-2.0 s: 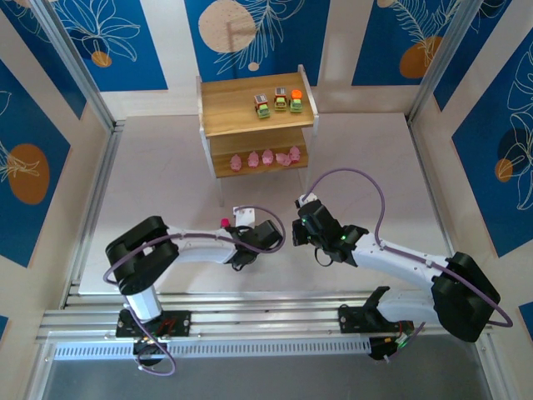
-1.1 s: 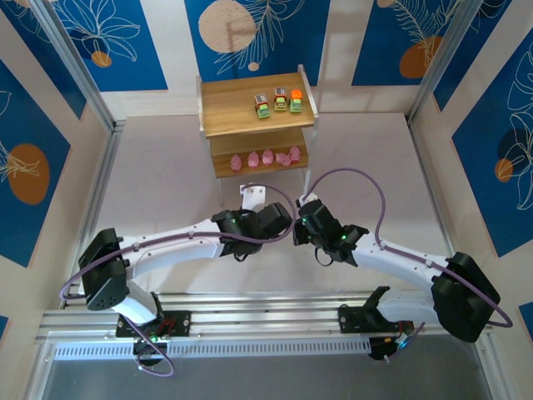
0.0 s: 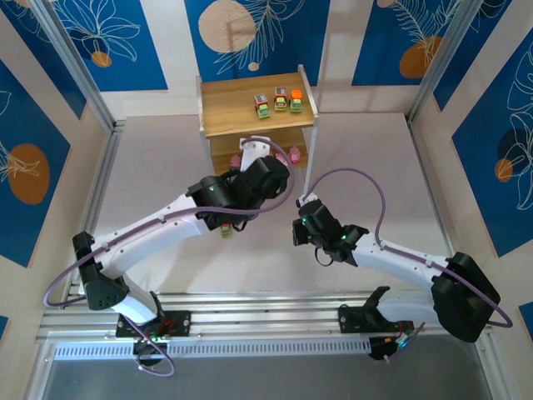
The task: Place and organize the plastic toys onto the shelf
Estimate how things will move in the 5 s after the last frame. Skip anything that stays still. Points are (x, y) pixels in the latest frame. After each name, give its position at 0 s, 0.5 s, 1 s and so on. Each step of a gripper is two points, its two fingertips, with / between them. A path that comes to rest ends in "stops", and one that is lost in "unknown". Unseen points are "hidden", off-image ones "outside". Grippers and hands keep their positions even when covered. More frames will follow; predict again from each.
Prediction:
robot's left gripper: (254, 165)/(262, 165) (244, 129)/(251, 130) (243, 116)/(251, 117) (245, 115)/(252, 115) (241, 113)/(254, 113) (240, 113)/(258, 114) (237, 115)/(256, 117) (233, 151)/(256, 155) (219, 188)/(243, 192) (208, 206)/(238, 208) (205, 213)/(234, 214)
robot's right gripper: (298, 223)/(298, 222) (296, 224)/(298, 224) (291, 225)/(300, 223) (290, 226)/(300, 223) (289, 225)/(300, 222) (289, 226)/(299, 223) (288, 226)/(299, 223) (284, 226)/(294, 222) (280, 226)/(295, 220) stops

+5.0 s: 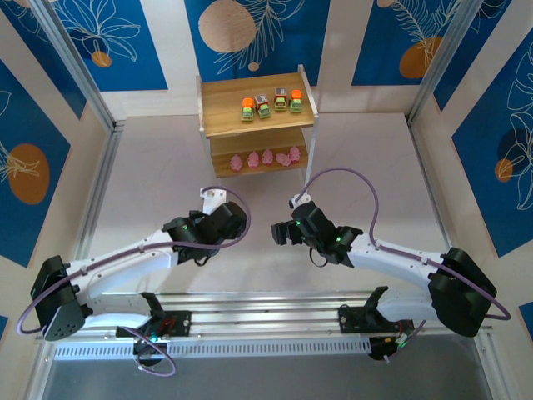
robot's left gripper: (205, 213)/(234, 214) (207, 217)/(235, 215) (213, 223)/(234, 220) (217, 226)/(234, 224) (217, 230)/(232, 228) (219, 230)/(232, 228) (220, 230)/(230, 228) (221, 230)/(228, 229) (219, 231)/(226, 230) (223, 221)/(230, 220) (224, 208)/(231, 208)

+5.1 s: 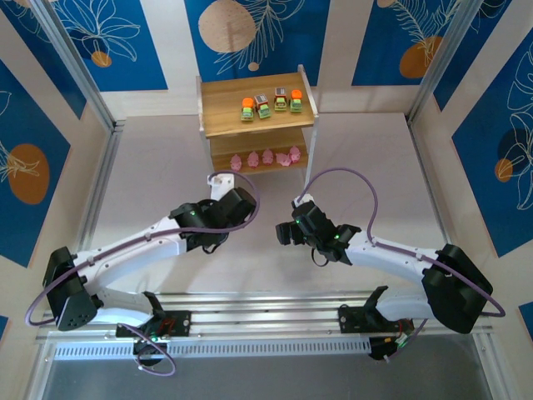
robot's left gripper: (225, 204)/(232, 204) (227, 177)/(235, 178) (227, 155)/(235, 156) (222, 139)/(231, 140) (220, 122)/(229, 123) (220, 115)/(228, 115) (222, 115)/(230, 115) (220, 114)/(233, 114) (218, 114)/(235, 114) (208, 106)/(228, 106) (183, 127)/(221, 129)

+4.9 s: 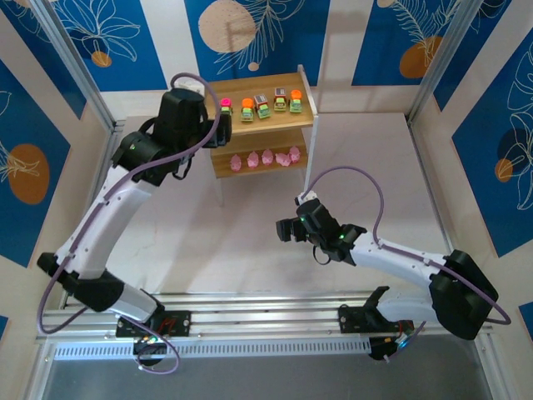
robot's left gripper: (188, 119)/(222, 120) (170, 152)/(208, 155) (172, 180)/(207, 184) (175, 192)/(208, 200) (171, 190)/(203, 198) (152, 194)/(184, 196) (158, 195)/(187, 198) (161, 189)/(190, 192) stops
robot's right gripper: (283, 223)/(312, 216) (287, 223)/(315, 216) (290, 219)/(319, 213) (293, 220)/(322, 214) (293, 223)/(322, 214) (303, 208)/(333, 198) (330, 193)/(361, 189) (331, 195)/(360, 191) (333, 192)/(360, 189) (335, 186)/(362, 184) (335, 186)/(361, 184)

